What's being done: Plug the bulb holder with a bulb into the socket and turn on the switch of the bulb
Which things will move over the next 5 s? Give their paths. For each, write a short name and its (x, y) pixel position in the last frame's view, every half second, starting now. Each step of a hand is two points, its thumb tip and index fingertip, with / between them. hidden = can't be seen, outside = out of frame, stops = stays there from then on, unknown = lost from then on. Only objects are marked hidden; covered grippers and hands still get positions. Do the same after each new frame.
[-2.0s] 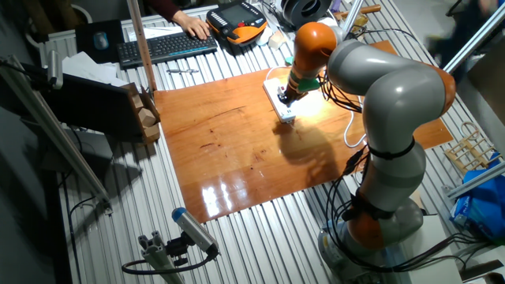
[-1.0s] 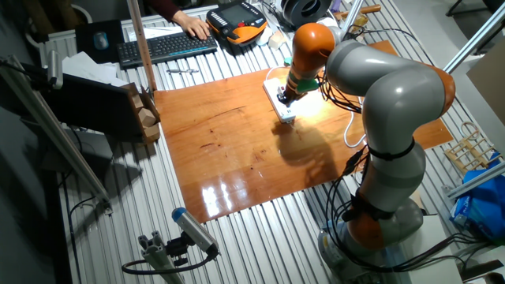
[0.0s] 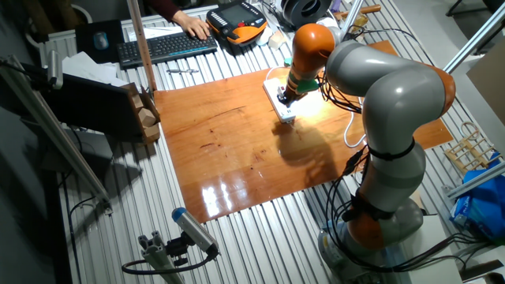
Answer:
human hand: (208, 28)/(209, 35) (208, 28)/(209, 35) (208, 28)/(209, 35) (208, 28)/(209, 35) (208, 28)/(208, 35) (208, 28)/(208, 37) (196, 27)/(195, 34) (174, 30)/(175, 39) (179, 32)/(180, 43) (183, 32)/(182, 42) (185, 32)/(182, 42)

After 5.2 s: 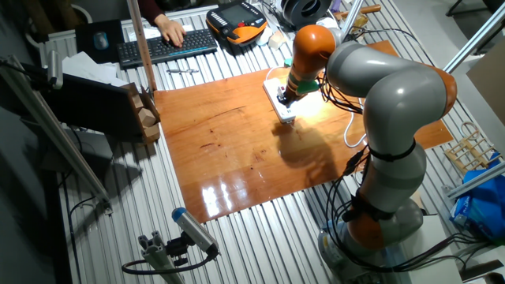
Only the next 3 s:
human hand: (185, 32)/(182, 42) (183, 32)/(181, 42) (183, 32)/(182, 42) (183, 32)/(182, 43) (181, 32)/(182, 42) (190, 29)/(193, 37) (204, 30)/(205, 37)

